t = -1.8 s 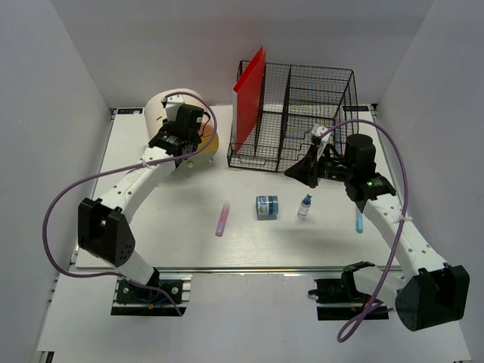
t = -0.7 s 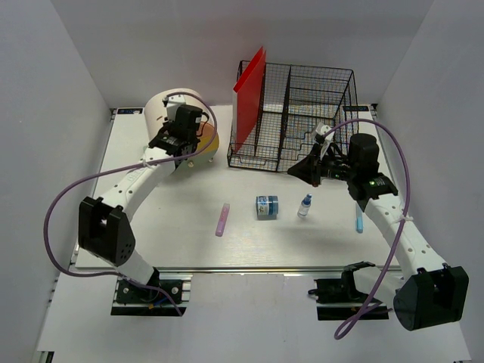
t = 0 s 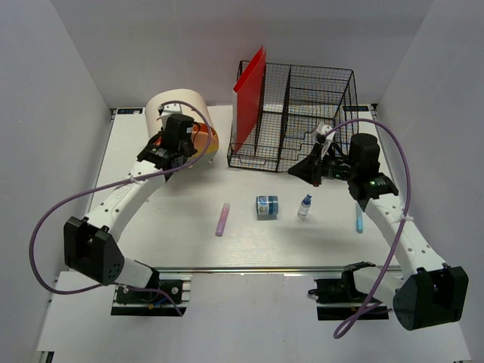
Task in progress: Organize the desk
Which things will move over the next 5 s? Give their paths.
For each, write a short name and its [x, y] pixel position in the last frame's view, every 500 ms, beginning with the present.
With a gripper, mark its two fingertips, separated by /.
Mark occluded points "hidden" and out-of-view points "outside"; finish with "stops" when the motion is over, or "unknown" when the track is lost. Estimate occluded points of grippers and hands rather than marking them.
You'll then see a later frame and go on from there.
robot's left gripper: [182, 147]/[188, 145] [182, 151]/[193, 148] [183, 153]/[201, 149] [207, 163]/[211, 163] [237, 189]/[255, 190] [259, 191]/[282, 191] [256, 196]/[281, 196] [256, 200]/[280, 199] [257, 203]/[277, 202] [247, 193]/[268, 197] [205, 116]/[231, 113]
robot's right gripper: [288, 170]/[288, 170] [287, 170]/[287, 170] [287, 171]/[288, 170] [285, 183]/[288, 171] [289, 170]/[297, 159] [293, 164]/[305, 153] [296, 163]/[308, 152] [298, 162]/[310, 151] stops

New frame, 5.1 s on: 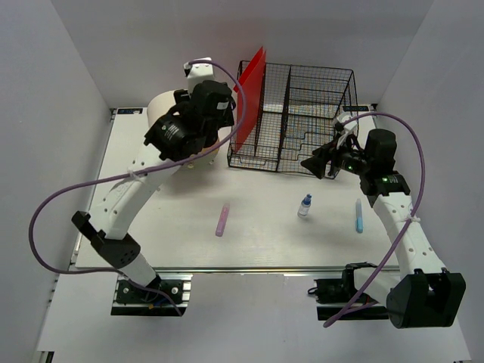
robot's left gripper: [195, 113]/[221, 109] [170, 112]/[193, 105] [166, 132]/[189, 126] [166, 133]/[189, 127] [168, 132]/[190, 126] [168, 132]/[191, 126] [167, 132]/[192, 124] [185, 127]/[185, 127] [187, 162]/[187, 162] [188, 156]/[188, 156] [184, 144]/[184, 144]

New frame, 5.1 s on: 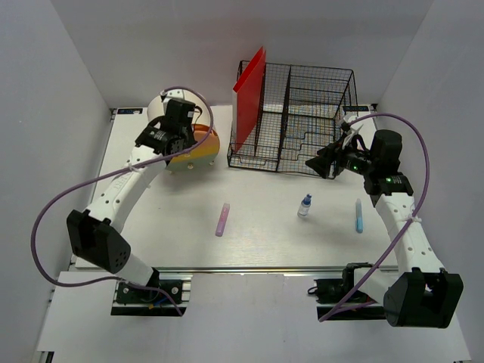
yellow drawer: [185, 150] [185, 150] [185, 150] [185, 150] [185, 150] [185, 150] [185, 150] [185, 150] [184, 152] [184, 160] [184, 161]
robot's left gripper: [183, 139]/[183, 139] [180, 133]/[180, 133] [174, 141]/[194, 137] [175, 184]/[197, 177] [182, 171]/[191, 166] [181, 158]/[189, 154] [180, 154]/[187, 150] [181, 155]/[188, 151] [184, 157]/[189, 155] [184, 172]/[189, 170] [180, 177]/[197, 171]
robot's right gripper: [306, 161]/[317, 152] [306, 161]/[316, 152] [304, 163]/[315, 153] [292, 174]/[294, 168] [266, 186]/[268, 180] [267, 184]/[271, 176] [270, 183]/[274, 175] [271, 182]/[276, 174] [273, 182]/[278, 174] [274, 181]/[279, 173] [272, 187]/[280, 172]

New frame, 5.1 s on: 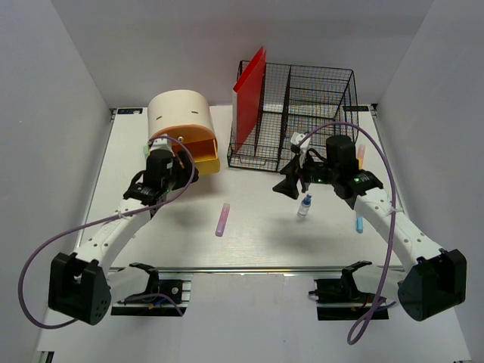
small bottle with blue cap: [305, 206] [305, 206] [305, 206] [305, 206] [305, 206] [305, 206] [289, 187] [267, 161] [204, 145] [181, 148] [186, 151]
robot's left gripper: [179, 176]/[197, 171] [185, 182]/[192, 183] [174, 188]/[193, 193] [172, 188]/[192, 194] [173, 189]/[193, 194] [173, 191]/[193, 196] [173, 191]/[193, 195] [163, 184]/[183, 183] [151, 182]/[170, 177] [149, 186]/[168, 179] [152, 188]/[171, 182]
robot's right gripper: [272, 188]/[279, 173] [286, 194]/[288, 179] [309, 208]/[314, 185] [310, 210]/[314, 188] [306, 207]/[310, 188] [301, 210]/[304, 195] [302, 206]/[304, 199] [267, 159]/[269, 150] [196, 141]/[198, 134] [179, 149]/[179, 141] [178, 151]/[177, 142]

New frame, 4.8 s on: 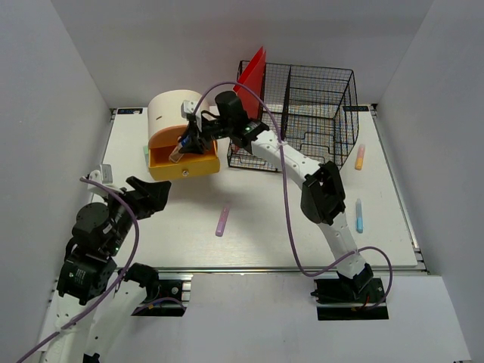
yellow drawer: [184, 161] [184, 161] [184, 161] [184, 161] [184, 161] [184, 161] [184, 160] [184, 157] [184, 152] stops
small bottle with blue cap: [180, 150] [194, 153] [197, 154] [197, 154] [197, 154] [196, 154] [195, 154] hidden hidden hidden hidden
robot's left gripper: [149, 187]/[168, 181] [154, 188]/[173, 182] [166, 186]/[183, 181] [181, 181]/[185, 180] [177, 181]/[181, 180] [173, 177]/[175, 176] [173, 175]/[173, 175] [178, 161]/[178, 161] [179, 156]/[179, 156] [179, 154]/[179, 154] [170, 159]/[180, 152]
robot's right gripper: [178, 151]/[178, 143] [179, 154]/[178, 141] [194, 131]/[194, 131] [246, 162]/[246, 162] [285, 170]/[285, 170] [291, 171]/[291, 171] [291, 172]/[291, 172] stops

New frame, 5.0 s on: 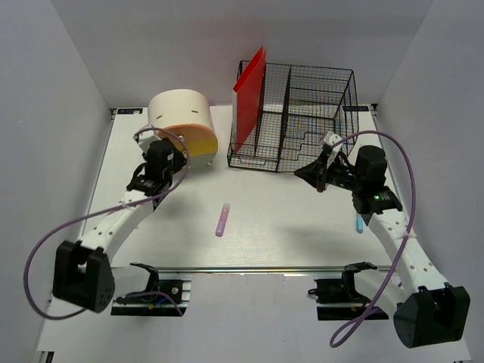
grey-green drawer: [186, 162] [186, 162] [186, 162] [186, 162] [186, 162] [185, 164] [185, 169] stops
robot's left gripper: [170, 159]/[180, 153] [182, 185]/[185, 183] [182, 184]/[186, 179] [185, 172]/[190, 164] [185, 168]/[189, 161] [186, 166]/[188, 162] [186, 178]/[188, 174] [183, 189]/[190, 180] [176, 185]/[187, 176] [188, 178]/[199, 175] [185, 185]/[200, 188]
robot's right gripper: [295, 171]/[295, 171] [296, 171]/[296, 171] [296, 172]/[296, 172] [296, 173]/[296, 173] [295, 174]/[295, 174] [295, 174]/[295, 174] [295, 174]/[295, 174] [295, 174]/[295, 174] [297, 174]/[297, 174] [314, 162]/[325, 152] [355, 179]/[371, 173]

